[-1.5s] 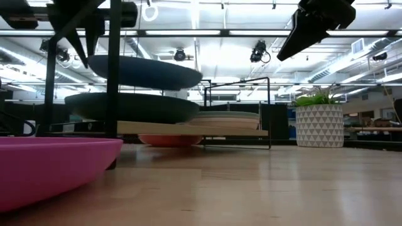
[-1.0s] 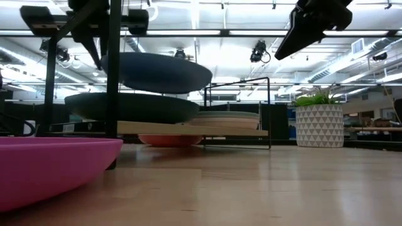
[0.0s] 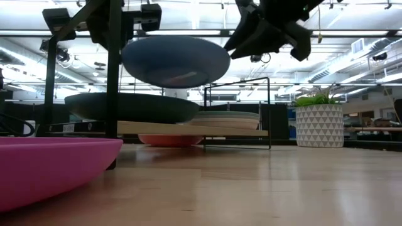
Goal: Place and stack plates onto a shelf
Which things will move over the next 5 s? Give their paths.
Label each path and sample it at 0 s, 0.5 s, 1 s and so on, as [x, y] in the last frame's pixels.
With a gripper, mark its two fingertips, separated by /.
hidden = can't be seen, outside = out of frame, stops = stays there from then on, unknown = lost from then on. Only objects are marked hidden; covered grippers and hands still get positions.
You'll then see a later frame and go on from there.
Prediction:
blue plate: [175, 62] [176, 62] [176, 62] [182, 57] [189, 51] [189, 50] [172, 59] [154, 77] [135, 95] [133, 99] [133, 99]
robot's left gripper: [125, 61]/[124, 61] [127, 60]/[126, 60] [126, 60]/[125, 60] [133, 57]/[131, 57] [143, 50]/[142, 51] [153, 29]/[138, 29] outside outside outside outside [129, 7]/[124, 3]
robot's right gripper: [230, 56]/[225, 49] [230, 67]/[225, 61] [232, 65]/[227, 58] [229, 60]/[222, 53] [229, 60]/[227, 58] [229, 61]/[228, 59] [211, 78]/[209, 77] [186, 95]/[183, 93] [198, 78]/[189, 71] [206, 85]/[203, 79] [217, 51]/[215, 49]

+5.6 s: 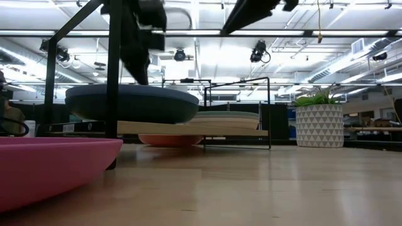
large red-orange plate: [170, 139] [170, 139] [171, 139] [166, 136] [150, 95] [153, 66] [156, 58] [148, 73] [136, 79] [134, 82] [134, 86]
robot's left gripper: [148, 88]/[147, 88] [145, 121]/[141, 122] [145, 137]/[139, 138] [142, 139]/[142, 139] [126, 96]/[125, 96] [113, 64]/[112, 64] [118, 58]/[116, 58] [116, 67]/[115, 67] [107, 64]/[104, 65] [103, 61]/[90, 65] outside/[127, 4]
robot's right gripper: [226, 32]/[225, 31] [241, 38]/[239, 37] [246, 28]/[245, 28] [245, 26]/[243, 26] [243, 24]/[242, 23] [241, 29]/[239, 27] [239, 21]/[235, 21] [234, 42]/[230, 40] [229, 41]/[227, 39] [225, 38]/[223, 37] [224, 35]/[222, 34]

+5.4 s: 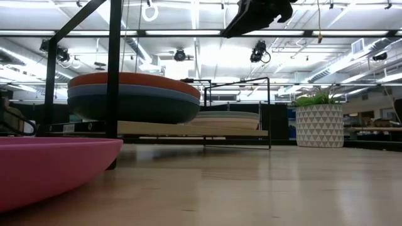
bright pink plate: [38, 171] [38, 171] [38, 171] [43, 173] [43, 127] [100, 25] [166, 5] [165, 51] [153, 65] [148, 90] hidden
robot's left gripper: outside outside outside outside outside outside outside [113, 36]/[113, 36] [101, 53]/[101, 53] [109, 54]/[96, 55] outside
robot's right gripper: [226, 36]/[224, 36] [225, 35]/[223, 35] [221, 29]/[220, 29] [221, 29]/[219, 29] [221, 29]/[220, 30] [226, 33]/[225, 33] [252, 2]/[250, 5] [253, 3]/[252, 6] [253, 15]/[252, 17] stops

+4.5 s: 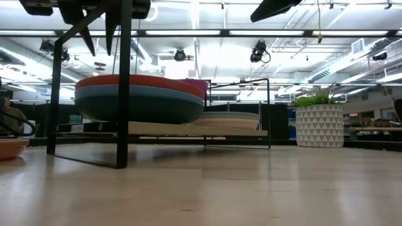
small salmon plate: [8, 149] [8, 149] [8, 149] [8, 149] [8, 149] [11, 149] [39, 33] hidden [198, 53] [210, 86] [219, 105]
robot's left gripper: [109, 54]/[96, 55] outside outside outside outside outside outside outside [168, 31]/[167, 30] [173, 84]/[172, 84] [190, 103]/[188, 104]
robot's right gripper: [252, 19]/[252, 21] [250, 16]/[250, 18] [250, 12]/[249, 15] [246, 5]/[245, 8] [244, 4]/[243, 7] [243, 2]/[242, 5] outside/[241, 3] [244, 2]/[243, 6] [260, 13]/[259, 15] [268, 10]/[267, 12] [268, 9]/[268, 11]

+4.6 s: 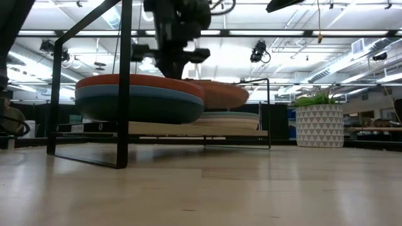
small salmon plate: [214, 94] [221, 107] [225, 115] stops
robot's left gripper: [177, 89]/[176, 89] [195, 103]/[191, 103] [194, 81]/[186, 80] [168, 26]/[167, 26] [149, 35]/[149, 35] [123, 40]/[123, 39] [112, 56]/[112, 56] [109, 57]/[109, 57] [104, 56]/[104, 56] [101, 48]/[101, 48] [101, 48]/[100, 48]
robot's right gripper: [268, 9]/[267, 11] [268, 9]/[268, 11] [270, 12]/[270, 14] [278, 39]/[277, 41] [289, 31]/[287, 35] [299, 39]/[297, 43] [310, 40]/[309, 44] [317, 50]/[316, 53] [315, 60]/[314, 64] stops

